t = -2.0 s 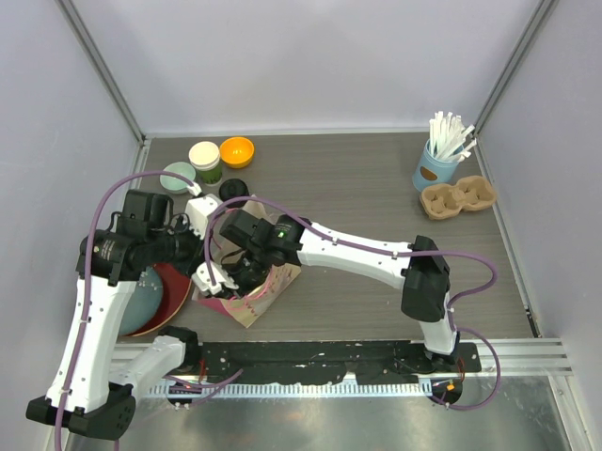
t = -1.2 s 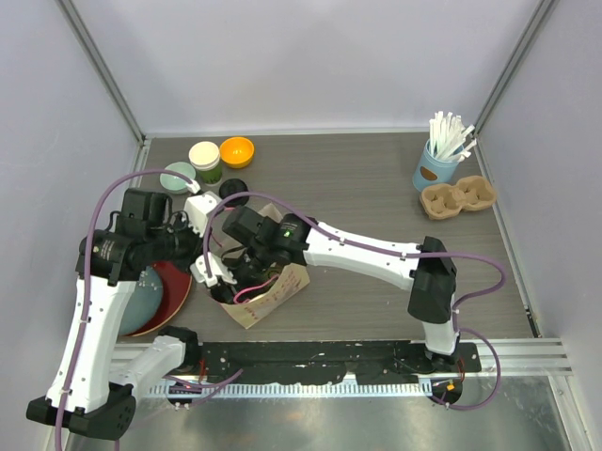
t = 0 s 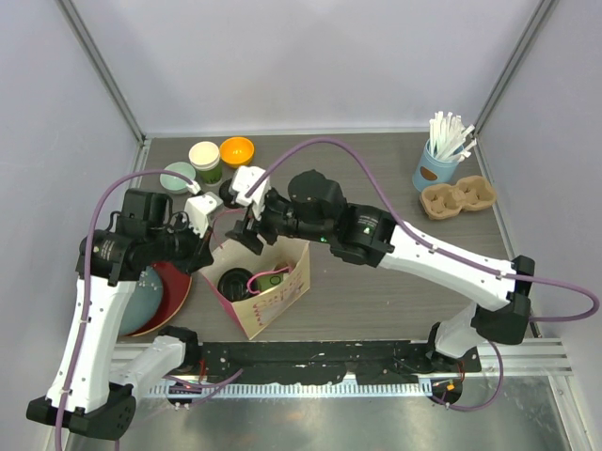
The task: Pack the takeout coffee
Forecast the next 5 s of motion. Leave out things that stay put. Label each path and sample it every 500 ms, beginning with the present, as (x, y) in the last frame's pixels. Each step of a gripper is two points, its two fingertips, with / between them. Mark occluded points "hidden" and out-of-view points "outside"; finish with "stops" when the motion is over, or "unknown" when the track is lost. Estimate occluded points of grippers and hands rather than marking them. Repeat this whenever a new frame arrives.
paper bag with pink handles: (257, 274) (257, 274) (260, 273) (267, 270) (273, 268) (277, 266) (276, 264) (276, 264) (273, 257) (270, 255) (267, 254)
green coffee cup with black lid: (249, 284) (249, 284) (252, 283) (257, 281) (262, 279) (264, 276) (263, 274) (262, 274) (262, 269) (259, 267) (256, 265)
robot's left gripper: (213, 260)/(213, 260) (214, 260)/(214, 260) (219, 257)/(219, 257) (227, 251)/(227, 251) (237, 243)/(237, 243) (239, 239)/(239, 239) (238, 238)/(238, 238) (237, 238)/(237, 238) (235, 234)/(236, 234) (233, 234)/(235, 235) (229, 231)/(236, 238)
robot's right gripper: (228, 231)/(239, 203) (312, 154)/(338, 143) (338, 163)/(363, 159) (331, 168)/(354, 162) (325, 172)/(347, 165) (307, 177)/(327, 165) (303, 180)/(323, 167) (296, 188)/(315, 172) (289, 200)/(306, 179) (295, 193)/(315, 173) (303, 187)/(326, 169)

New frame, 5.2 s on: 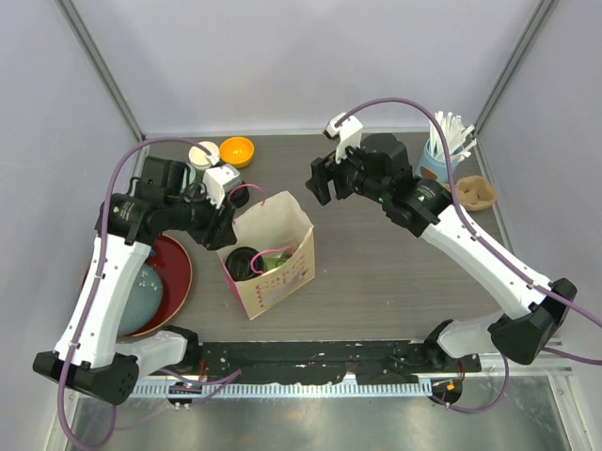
robot's left gripper: (226, 229)/(237, 240) (197, 200)/(228, 221) (150, 197)/(187, 198) (165, 231)/(197, 227) (168, 228)/(199, 223) (176, 227)/(206, 224) (185, 233)/(213, 230) (183, 221)/(212, 219) stops
robot's right gripper: (308, 184)/(331, 166) (366, 174)/(394, 168) (410, 209)/(438, 213) (411, 224)/(439, 227) (403, 232)/(430, 233) (403, 219)/(431, 220) (407, 217)/(436, 220) stops

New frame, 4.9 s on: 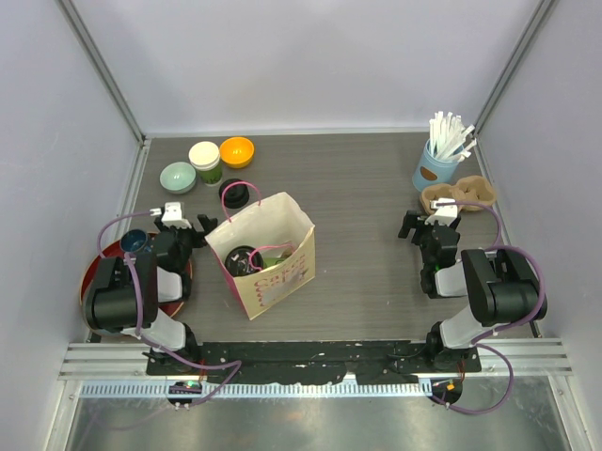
white wrapped straw: (433, 145) (433, 145) (433, 145) (433, 145) hidden hidden hidden hidden hidden (446, 115) (436, 107)
white wrapped straw: (436, 143) (436, 143) (436, 143) (436, 143) hidden hidden hidden hidden hidden (447, 113) (437, 104)
robot's right gripper: (407, 217)/(436, 220) (407, 217)/(436, 220) (407, 217)/(436, 220) (407, 217)/(436, 220) (403, 185)/(429, 184) (426, 126)/(446, 128) (432, 131)/(443, 131) (437, 132)/(437, 132) (449, 122)/(449, 122) (460, 99)/(460, 99) (472, 70)/(472, 70)

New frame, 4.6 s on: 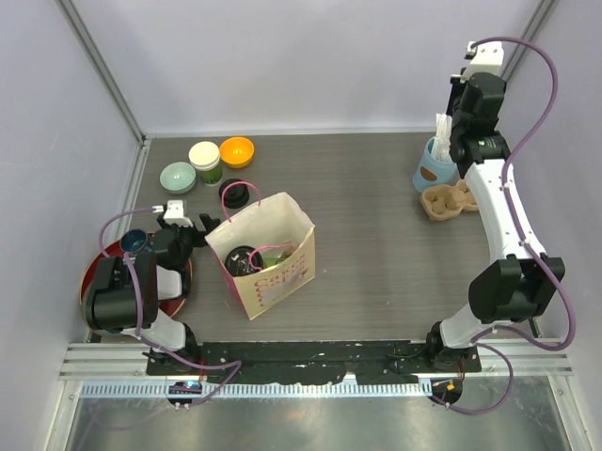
white wrapped straw: (446, 115) (431, 103) (412, 99) (369, 124) (327, 152) (286, 180) (269, 184) (273, 180) (287, 176) (305, 167) (306, 177)
white wrapped straw: (447, 113) (432, 101) (413, 96) (370, 120) (329, 149) (287, 176) (270, 180) (273, 176) (271, 178) (270, 183) (260, 177)
robot's left gripper: (188, 219)/(216, 219) (188, 219)/(216, 219) (190, 215)/(218, 217) (184, 200)/(210, 205) (148, 145)/(182, 159) (261, 164)/(279, 194) (263, 177)/(276, 200) (275, 186)/(276, 188) (273, 187)/(273, 187) (264, 182)/(264, 183) (274, 189)/(274, 189)
robot's right gripper: (466, 90)/(466, 90) (463, 69)/(463, 69) (414, 72)/(414, 72) (374, 93)/(374, 93) (338, 120)/(338, 120) (282, 149)/(282, 149) (272, 147)/(272, 147) (274, 149)/(274, 149) (286, 148)/(286, 148) (316, 141)/(316, 141) (323, 137)/(323, 137)

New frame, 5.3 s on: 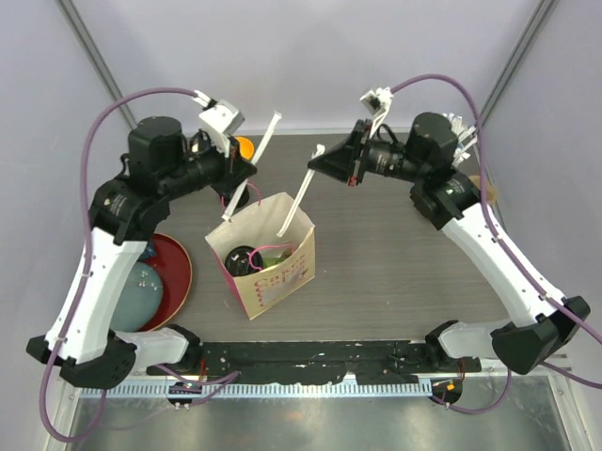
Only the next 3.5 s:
white wrapped straw: (300, 191) (295, 211) (290, 231) (286, 247) stops
white wrapped straw: (251, 167) (250, 168) (249, 169) (251, 174) (264, 196) (278, 217) (284, 227) (284, 227)
robot's left gripper: (256, 167)/(256, 167) (249, 166)/(249, 166) (252, 170)/(252, 170) (251, 171)/(255, 175) (219, 156)/(254, 180) (215, 161)/(250, 184) (143, 158)/(184, 163) (156, 206)/(190, 206)
robot's right gripper: (309, 164)/(309, 164) (291, 172)/(306, 154) (250, 146)/(257, 133) (250, 135)/(251, 135) (275, 167)/(275, 167) (275, 184)/(296, 169) (374, 140)/(405, 142) (392, 183)/(424, 190)

